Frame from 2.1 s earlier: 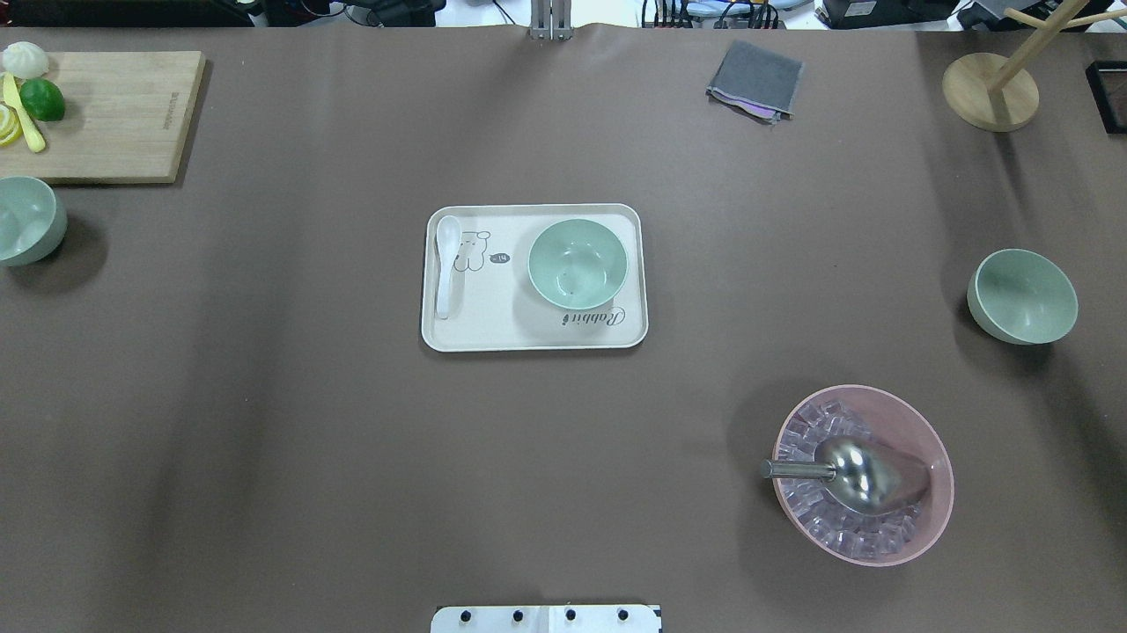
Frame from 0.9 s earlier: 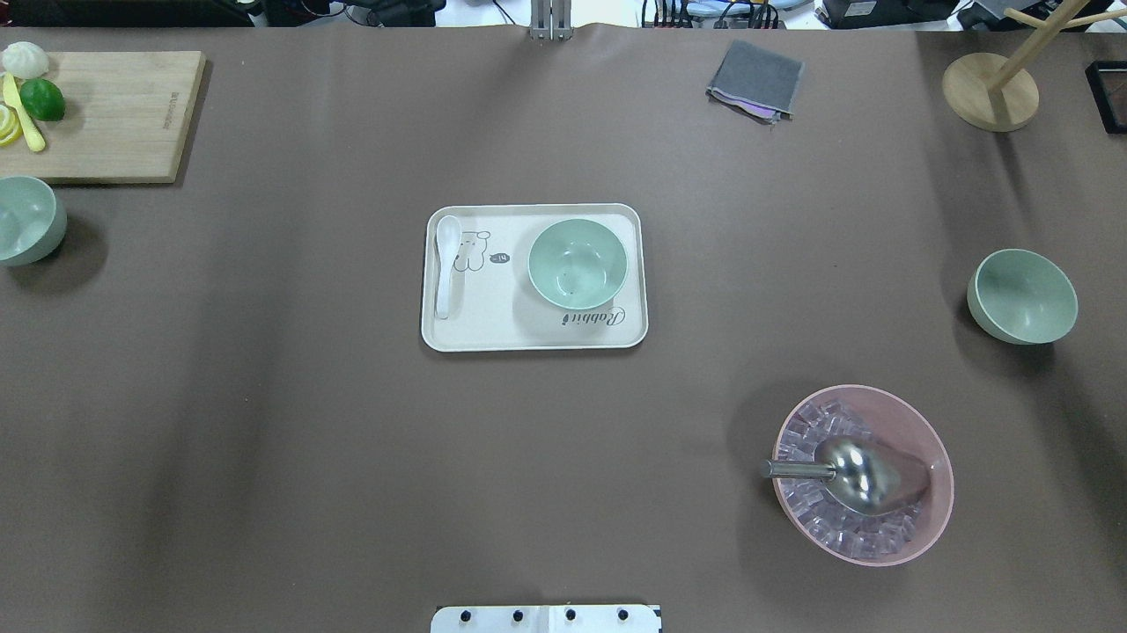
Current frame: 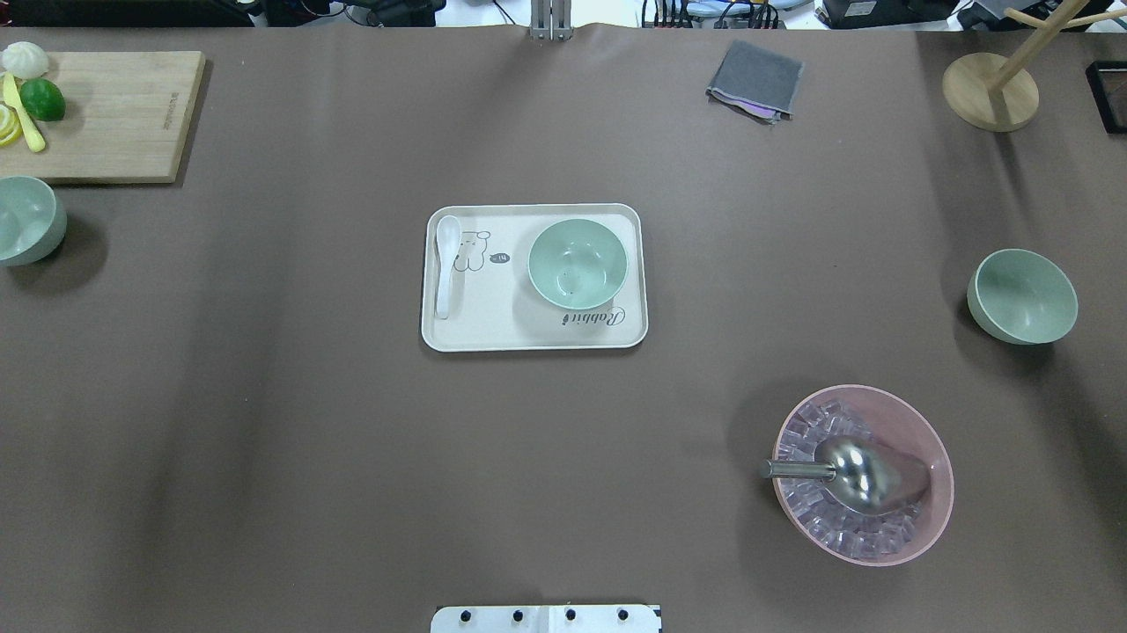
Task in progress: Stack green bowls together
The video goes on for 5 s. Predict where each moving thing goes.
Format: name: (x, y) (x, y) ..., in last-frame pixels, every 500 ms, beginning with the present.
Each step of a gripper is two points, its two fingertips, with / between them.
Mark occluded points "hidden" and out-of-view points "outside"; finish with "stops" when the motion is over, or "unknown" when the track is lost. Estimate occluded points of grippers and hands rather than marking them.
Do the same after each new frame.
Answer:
green bowl: (16, 222) (16, 222) (16, 222) (16, 222) (15, 222) (14, 223) (12, 223) (46, 170) (79, 117) (130, 78) (272, 111)
robot's left gripper: outside outside outside outside outside outside outside outside outside (77, 102)/(81, 100) (229, 141)/(232, 140)
robot's right gripper: outside outside outside outside outside outside outside outside outside (1057, 262)/(1118, 257) (1031, 280)/(1089, 273)

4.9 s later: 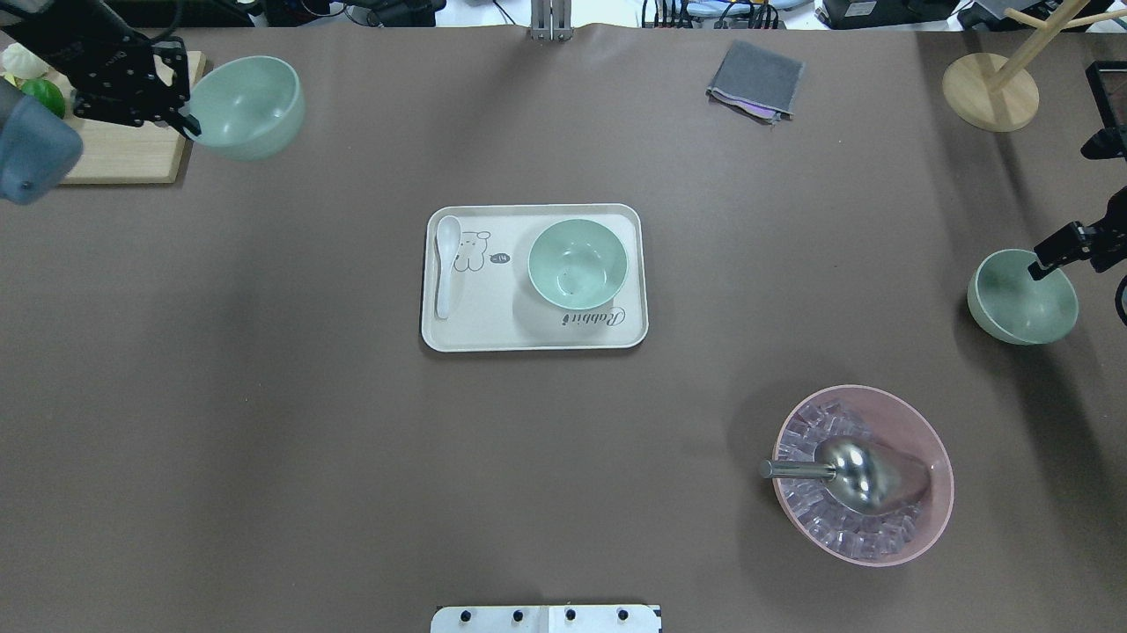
green bowl: (245, 107) (333, 121) (370, 128) (431, 152) (507, 193) (557, 239) (583, 250) (588, 251) (586, 250) (578, 260) (578, 260)
green bowl: (1023, 297) (1022, 297) (1012, 297) (1006, 268) (997, 227) (988, 209) (988, 207) (992, 204) (993, 204) (987, 197) (947, 160)
robot's left gripper: (192, 133)/(195, 131) (282, 150)/(285, 148) (319, 157)/(322, 155) (384, 176)/(387, 175) (454, 215)/(457, 213) (502, 259)/(505, 258) (531, 264)/(534, 264) (539, 265)/(542, 264) (537, 264)/(540, 263) (517, 257)/(553, 245) (473, 220)/(534, 197)
robot's right gripper: (1033, 275)/(1091, 268) (1031, 292)/(1086, 286) (1041, 293)/(1053, 292) (1042, 277)/(1045, 277) (1037, 232)/(1040, 232) (1027, 214)/(1030, 214) (1027, 212)/(1030, 212) (1031, 210)/(1034, 210) (1033, 208)/(1036, 208) (1032, 206)/(1034, 206) (987, 170)/(989, 171)

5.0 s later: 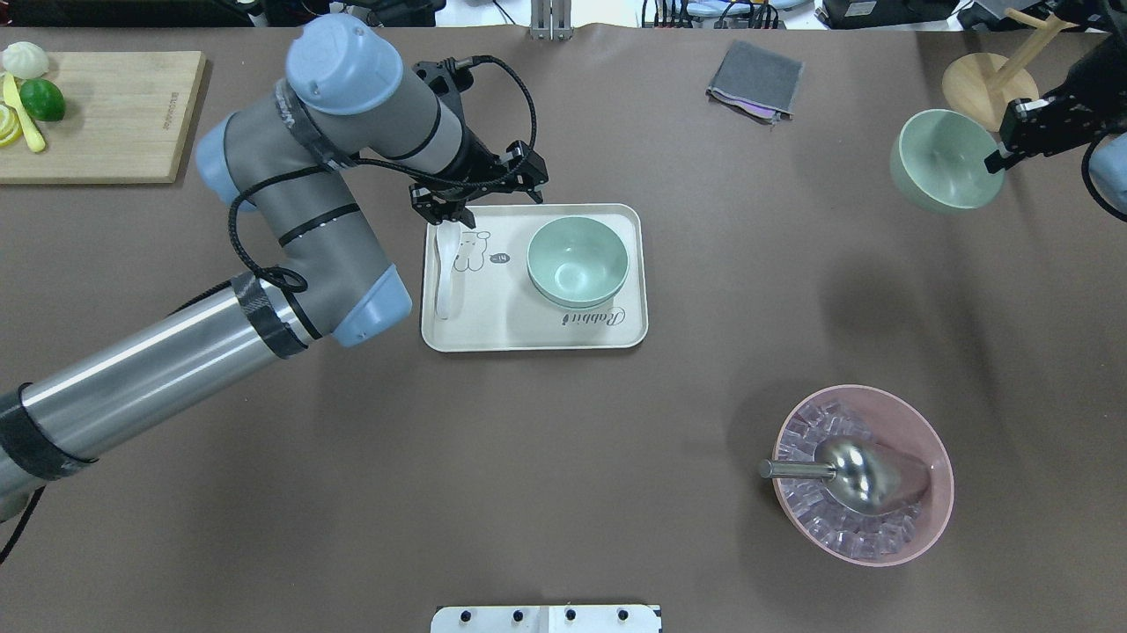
green bowl: (947, 160) (828, 170) (709, 180) (623, 193) (586, 223) (583, 233) (582, 247) stops
robot's left gripper: (473, 220)/(534, 197) (345, 183)/(405, 157) (299, 166)/(359, 140) (296, 165)/(356, 139) (295, 165)/(356, 139) (295, 166)/(355, 140) (295, 166)/(355, 140) (278, 156)/(339, 129) (112, 104)/(181, 90) outside outside
robot's right gripper: (987, 170)/(989, 171) (851, 165)/(853, 165) (743, 192)/(745, 192) (669, 202)/(671, 203) (632, 232)/(635, 232) (627, 241)/(630, 241) (615, 240)/(644, 245) (614, 205)/(673, 219) (706, 147)/(767, 171) (898, 124)/(963, 132) (1124, 159)/outside

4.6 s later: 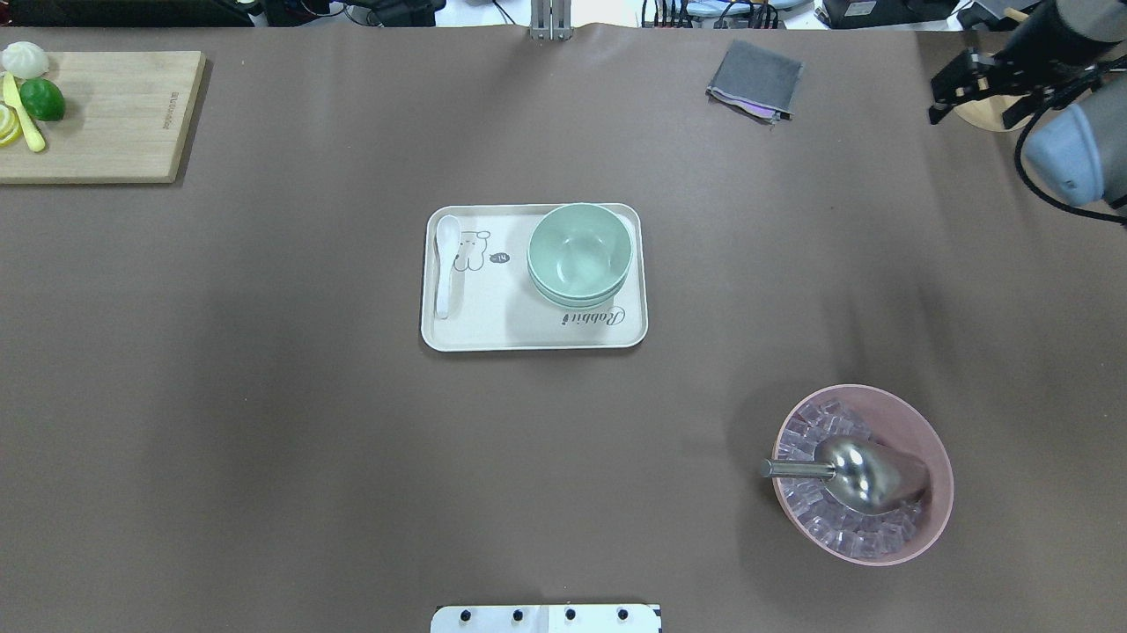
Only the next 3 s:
robot's right gripper: (934, 123)/(1002, 127) outside outside outside stops

